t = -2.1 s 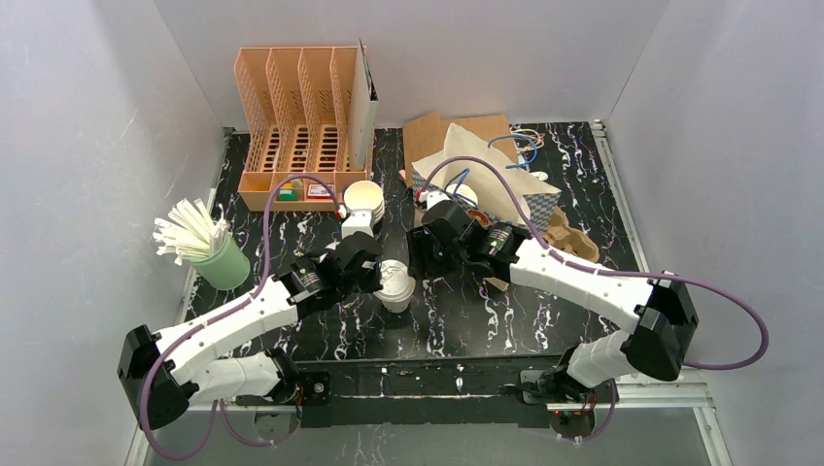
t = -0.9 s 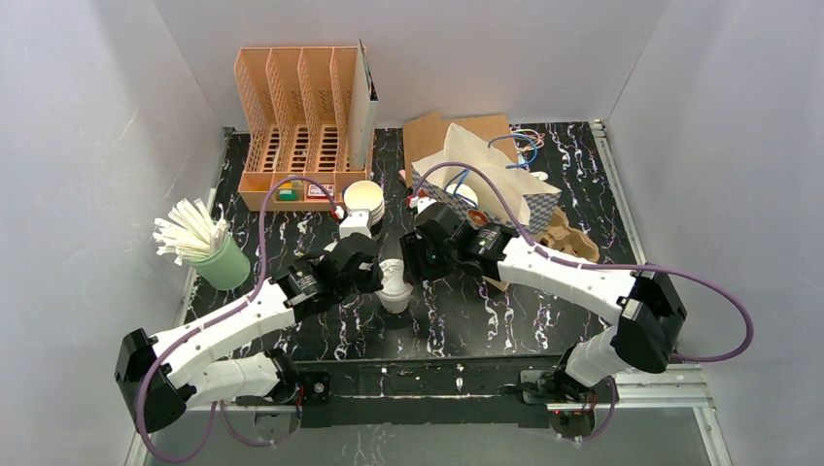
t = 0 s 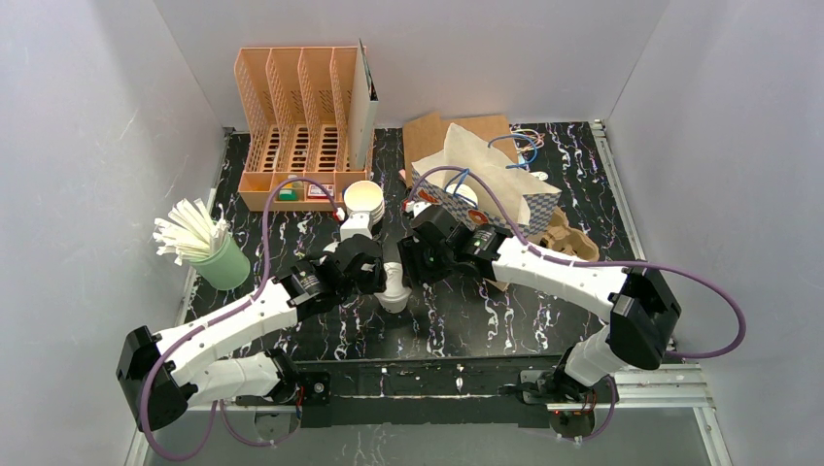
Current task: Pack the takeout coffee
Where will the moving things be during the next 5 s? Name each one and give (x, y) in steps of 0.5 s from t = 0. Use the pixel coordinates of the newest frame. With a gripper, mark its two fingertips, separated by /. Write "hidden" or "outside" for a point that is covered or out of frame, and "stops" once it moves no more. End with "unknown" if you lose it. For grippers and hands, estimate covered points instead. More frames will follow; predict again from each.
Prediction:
robot's left gripper: (370, 274)/(384, 274) (359, 266)/(378, 263) (349, 266)/(362, 259) (352, 279)/(364, 271) (357, 286)/(367, 279) (361, 287)/(371, 280) (365, 286)/(374, 280) (365, 287)/(374, 281) (365, 287)/(374, 281) (364, 287)/(374, 280) (355, 283)/(370, 274)
robot's right gripper: (404, 282)/(421, 275) (394, 275)/(424, 256) (378, 282)/(403, 256) (378, 289)/(403, 262) stops

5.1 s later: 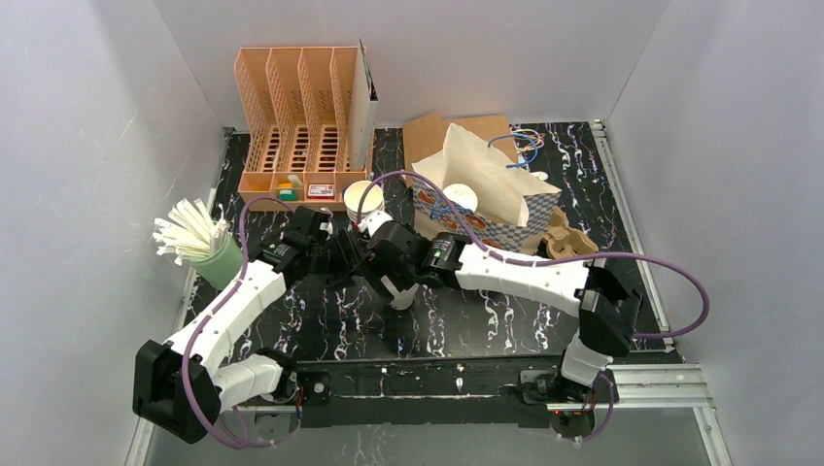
robot's left gripper: (356, 282)/(371, 273) (356, 277)/(373, 268) (363, 257)/(380, 252) (369, 255)/(386, 253) (377, 253)/(392, 253) (384, 257)/(397, 258) (381, 261)/(394, 261) (379, 267)/(390, 267) (375, 267)/(387, 267) (371, 268)/(385, 268) (360, 258)/(396, 258)
robot's right gripper: (382, 288)/(410, 263) (386, 284)/(411, 263) (426, 284)/(433, 281) (424, 287)/(429, 286) (419, 282)/(424, 283) (415, 280)/(420, 280) (415, 281)/(420, 281) (413, 281)/(417, 281) (409, 280)/(411, 280) (408, 277)/(410, 277) (399, 266)/(417, 263)

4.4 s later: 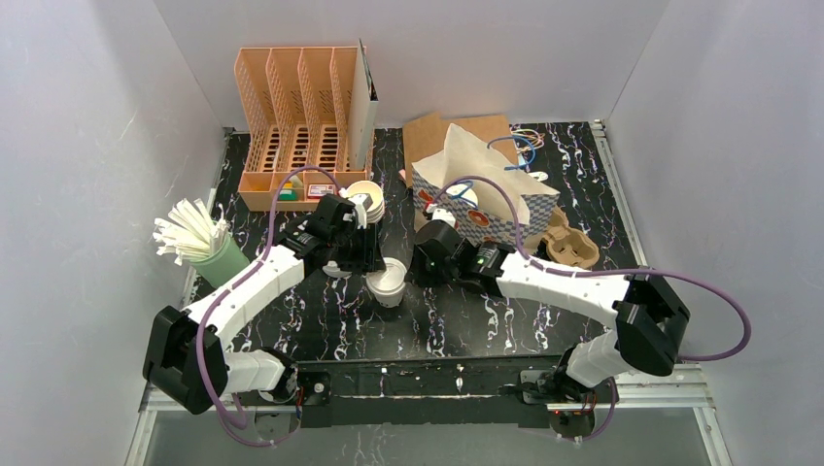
robot's left gripper: (372, 268)/(385, 268) (362, 257)/(396, 258) (361, 273)/(401, 277) (362, 271)/(403, 276) (364, 272)/(404, 275) (364, 275)/(400, 278) stops
robot's right gripper: (407, 278)/(409, 278) (399, 266)/(413, 264) (427, 249)/(458, 248) (434, 247)/(468, 246) stops

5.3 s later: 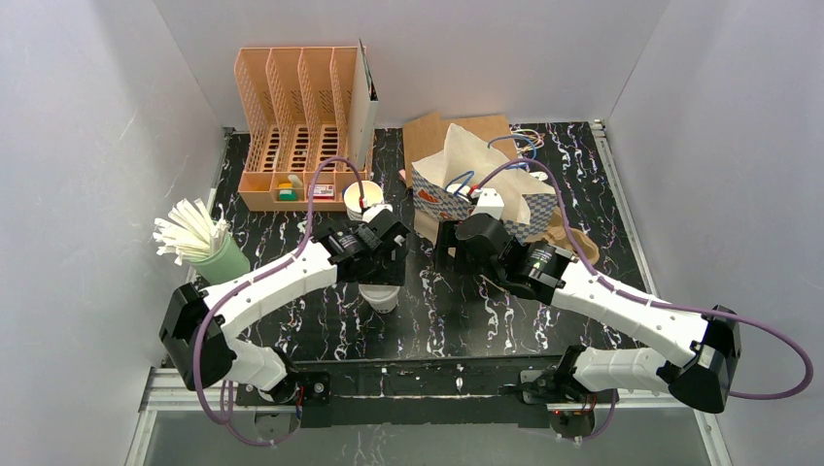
robot's left gripper: (364, 279)/(396, 280) (362, 275)/(403, 278) (346, 249)/(388, 242) (320, 275)/(353, 258) (338, 288)/(360, 273) (344, 287)/(364, 273) stops
robot's right gripper: (433, 254)/(467, 253) (431, 259)/(467, 253) (413, 275)/(434, 243) (380, 290)/(389, 256) (374, 287)/(384, 254) (374, 292)/(385, 258) (372, 292)/(385, 260) (371, 285)/(391, 256) (373, 290)/(391, 260) stops

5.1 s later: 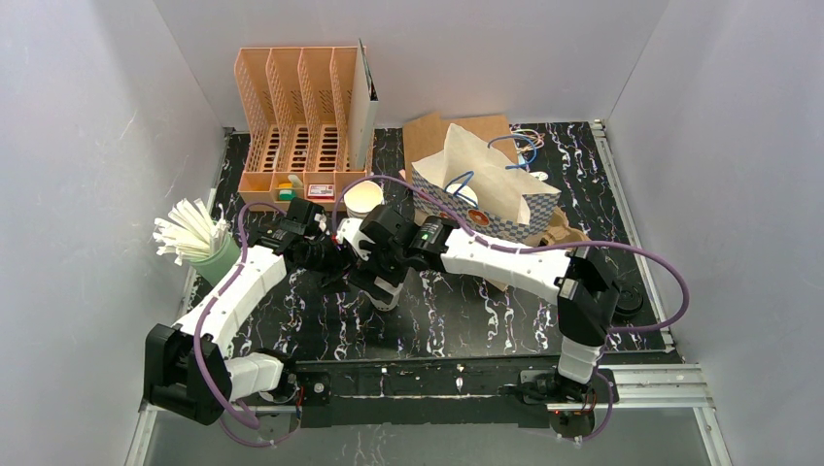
white lidded coffee cup: (382, 286) (382, 286) (382, 286) (383, 285) (386, 267) (388, 236) hidden hidden hidden (509, 207) (525, 214)
robot's left gripper: (350, 288)/(367, 276) (349, 286)/(367, 273) (345, 283)/(363, 271) (337, 281)/(355, 269) (330, 259)/(349, 247) (345, 217)/(363, 203) (407, 160)/(439, 151) (413, 154)/(446, 151) (419, 157)/(449, 160) (433, 159)/(434, 160) (432, 168)/(434, 169)
robot's right gripper: (374, 295)/(389, 263) (375, 293)/(388, 263) (375, 293)/(386, 264) (374, 294)/(386, 264) (378, 286)/(392, 256) (422, 214)/(450, 179) (496, 158)/(541, 141) (481, 183)/(523, 168) (477, 172)/(514, 160) (487, 197)/(523, 189) (509, 206)/(548, 200)

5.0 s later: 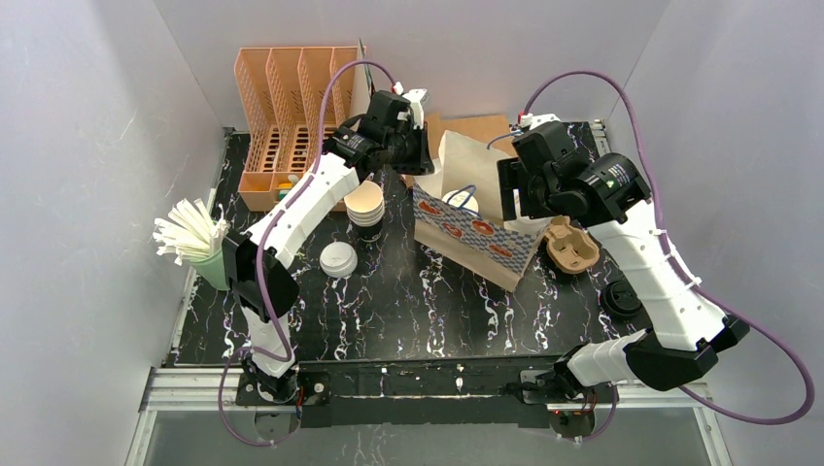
white lidded coffee cup: (527, 215) (527, 220) (476, 231) (448, 235) (470, 235) (490, 234) (503, 226) hidden hidden (489, 207) (498, 207)
checkered paper bag: (478, 215) (473, 221) (450, 218) (451, 219) (458, 217) (463, 218) (463, 224) (466, 235) (463, 241) stops
second white lidded coffee cup: (460, 207) (449, 219) (430, 213) (433, 205) (440, 205) (445, 208) (445, 217) hidden hidden (455, 255) (455, 255)
robot's left gripper: (432, 169)/(434, 170) (417, 182)/(418, 182) (405, 158)/(407, 158) (428, 146)/(429, 146) (427, 153)/(429, 153) (427, 149)/(429, 149) (418, 175)/(420, 174) (415, 214)/(417, 214) (415, 246)/(441, 244) (399, 182)/(435, 182) (426, 192)/(441, 193)
robot's right gripper: (510, 207)/(550, 202) (510, 214)/(548, 205) (466, 228)/(496, 214) (441, 226)/(467, 210) (456, 212)/(487, 196) (473, 239)/(503, 222) (484, 214)/(517, 201) (468, 192)/(500, 181) (460, 192)/(491, 180) (484, 197)/(519, 190) (486, 191)/(522, 187)

